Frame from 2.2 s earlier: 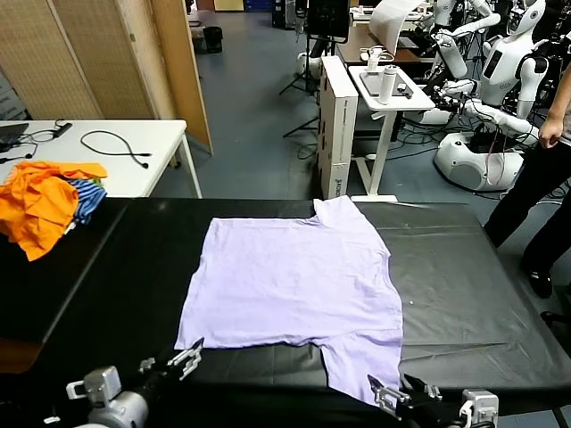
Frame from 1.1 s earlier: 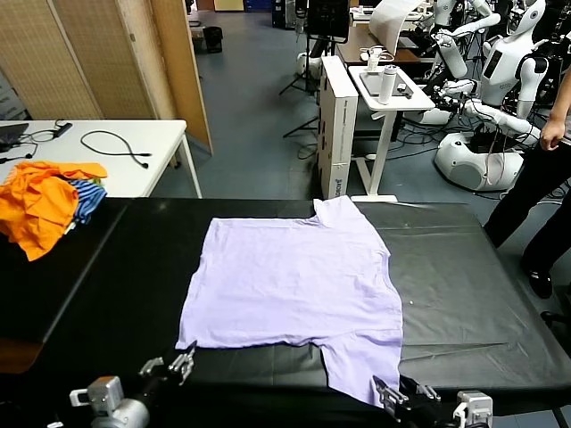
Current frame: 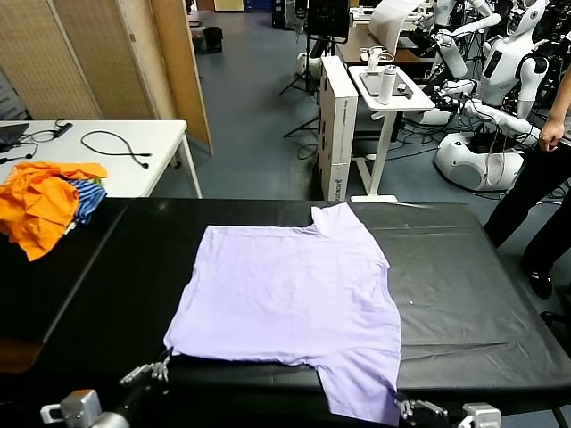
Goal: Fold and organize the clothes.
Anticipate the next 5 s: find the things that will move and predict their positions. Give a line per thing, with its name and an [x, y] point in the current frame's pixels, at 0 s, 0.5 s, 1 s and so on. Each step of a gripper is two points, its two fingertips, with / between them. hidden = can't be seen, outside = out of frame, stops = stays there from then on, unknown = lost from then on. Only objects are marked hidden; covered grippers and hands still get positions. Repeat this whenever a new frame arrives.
lavender T-shirt: [298, 303] [295, 288] [293, 272] [291, 267] [290, 265] [289, 265] [288, 265] [289, 268] [288, 281] [287, 297] [286, 300]
robot's left gripper: [173, 346]/[177, 345] [173, 305]/[177, 304] [182, 285]/[186, 284] [182, 279]/[185, 279] [184, 273]/[189, 272] [162, 285]/[196, 283] [162, 295]/[196, 292] [178, 293]/[182, 293] [168, 317]/[171, 317] [162, 344]/[167, 344] [143, 335]/[183, 333]
robot's right gripper: [383, 371]/[379, 371] [376, 303]/[373, 302] [364, 277]/[361, 277] [362, 268]/[359, 268] [366, 273]/[349, 272] [386, 293]/[353, 296] [379, 309]/[354, 312] [370, 317]/[367, 317] [379, 337]/[376, 338] [390, 338]/[375, 341] [397, 308]/[360, 314]

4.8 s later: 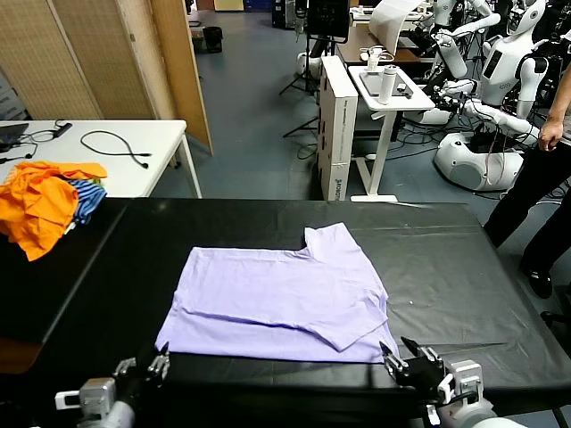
robot's left gripper: [146, 347]/[179, 345] [161, 294]/[196, 289] [175, 240]/[205, 234] [179, 238]/[207, 232] [183, 247]/[212, 243] [197, 249]/[206, 248] [201, 249]/[205, 249] [203, 250]/[206, 250] [202, 251]/[205, 250] [201, 249]/[203, 249] [194, 249]/[197, 248]
robot's right gripper: [405, 332]/[366, 339] [385, 261]/[351, 265] [377, 233]/[347, 235] [372, 232]/[343, 234] [371, 237]/[342, 239] [364, 237]/[345, 239] [355, 239]/[353, 239] [364, 236]/[342, 239] [355, 242]/[349, 242] [354, 233]/[352, 234] [360, 235]/[358, 235]

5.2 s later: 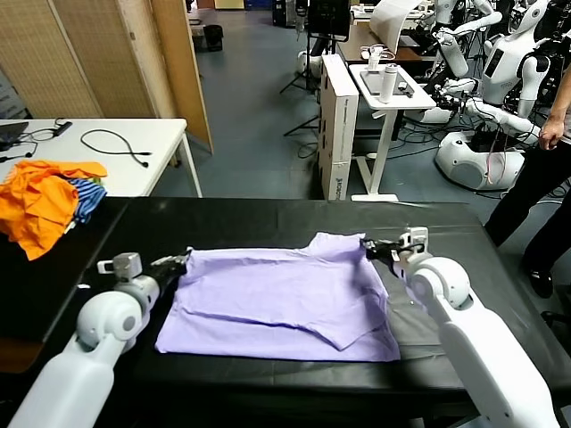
lavender T-shirt: [284, 301] [282, 305] [280, 311] [281, 316] [282, 321] [282, 322] [282, 322] [282, 322] [282, 321] stops
robot's left gripper: [191, 249]/[194, 249] [187, 256]/[190, 256] [179, 263]/[182, 263] [182, 280]/[185, 280] [178, 293]/[182, 293] [173, 304]/[181, 304] [159, 299]/[195, 295] [173, 289]/[206, 284] [175, 294]/[199, 291] [188, 289]/[191, 289] [186, 278]/[201, 277]
robot's right gripper: [361, 240]/[358, 240] [362, 250]/[360, 251] [376, 269]/[373, 270] [381, 283]/[378, 283] [383, 301]/[380, 302] [386, 308]/[373, 311] [398, 279]/[364, 284] [394, 276]/[362, 277] [387, 281]/[361, 282] [379, 284]/[376, 284] [381, 263]/[358, 264]

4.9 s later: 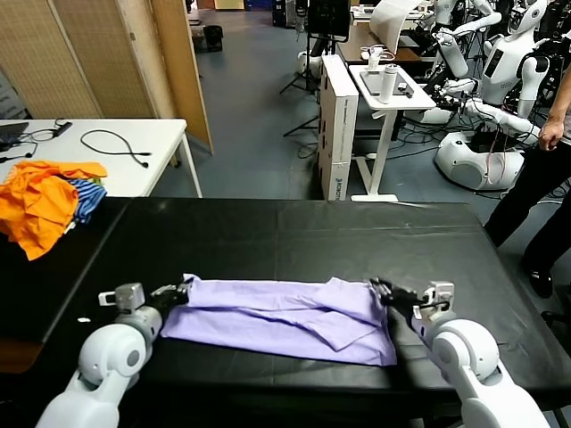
lavender T-shirt: [285, 317] [284, 317] [284, 317] [283, 317] [278, 317] [263, 316] [250, 315] [275, 314] [288, 315] [297, 317] [300, 317]
robot's left gripper: [190, 278]/[197, 278] [169, 291]/[200, 286] [166, 300]/[196, 293] [170, 307]/[198, 300] [184, 306]/[189, 305] [162, 298]/[166, 298] [163, 291]/[168, 291] [243, 294]/[246, 293] [292, 297]/[296, 297] [318, 300]/[321, 300] [326, 304]/[329, 304]
robot's right gripper: [376, 270]/[362, 270] [396, 260]/[364, 261] [399, 262]/[367, 263] [398, 264]/[366, 265] [397, 265]/[365, 265] [398, 263]/[366, 263] [392, 260]/[360, 261] [392, 259]/[360, 266] [388, 264]/[355, 273] [388, 268]/[354, 276] [385, 271]/[351, 280]

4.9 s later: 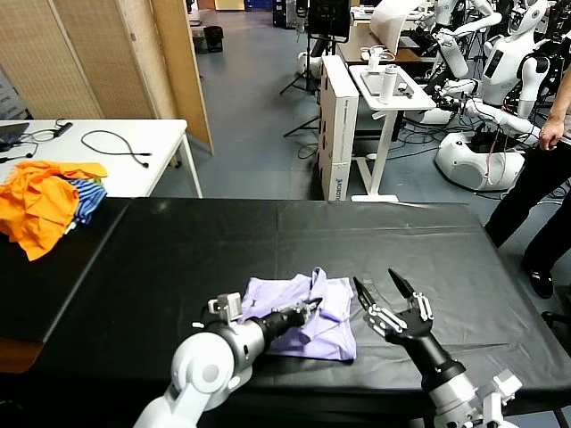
lavender T-shirt: [299, 317] [302, 317] [299, 317] [299, 317] [299, 317] [299, 317] [304, 319] [307, 322] stops
robot's left gripper: [323, 303]/[327, 303] [326, 303]/[339, 303] [291, 267]/[319, 267] [255, 270]/[284, 270] [254, 279]/[283, 280] [254, 282]/[284, 283] [254, 284]/[283, 285] [242, 288]/[271, 287] [237, 299]/[265, 295] [241, 315]/[269, 310] [248, 323]/[276, 318]
robot's right gripper: [385, 270]/[351, 279] [383, 279]/[349, 286] [370, 300]/[336, 306] [346, 317]/[310, 329] [337, 319]/[303, 338] [322, 328]/[306, 338] [342, 340]/[339, 341] [366, 332]/[331, 336] [370, 306]/[335, 306] [378, 297]/[344, 296] [377, 296]/[344, 295]

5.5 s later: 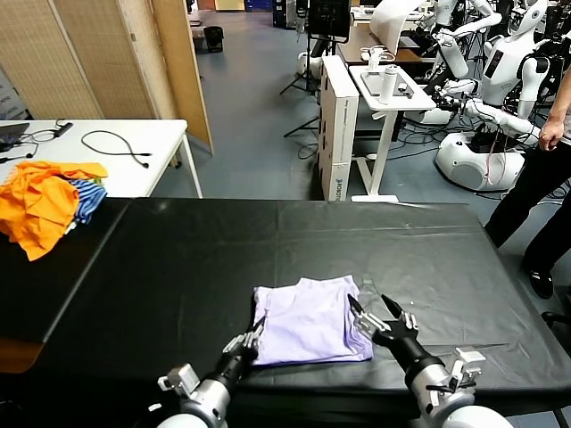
lavender T-shirt: [310, 323] [250, 312] [191, 301] [132, 290] [211, 292] [236, 304] [236, 304] [240, 304] [294, 284] [297, 281] [299, 280]
robot's left gripper: [263, 323]/[272, 320] [240, 309]/[244, 309] [160, 287]/[165, 287] [96, 259]/[102, 260] [231, 276]/[236, 276] [268, 287]/[292, 292] [235, 271]/[267, 278] [226, 271]/[259, 278] [220, 273]/[253, 279] [219, 274]/[252, 279] [194, 275]/[228, 276]
robot's right gripper: [377, 296]/[343, 295] [380, 293]/[346, 292] [381, 292]/[348, 290] [376, 296]/[343, 294] [378, 294]/[345, 292] [347, 301]/[317, 299] [302, 315]/[274, 313] [285, 316]/[282, 316] [335, 287]/[332, 287] [352, 271]/[337, 272] [383, 255]/[350, 264]

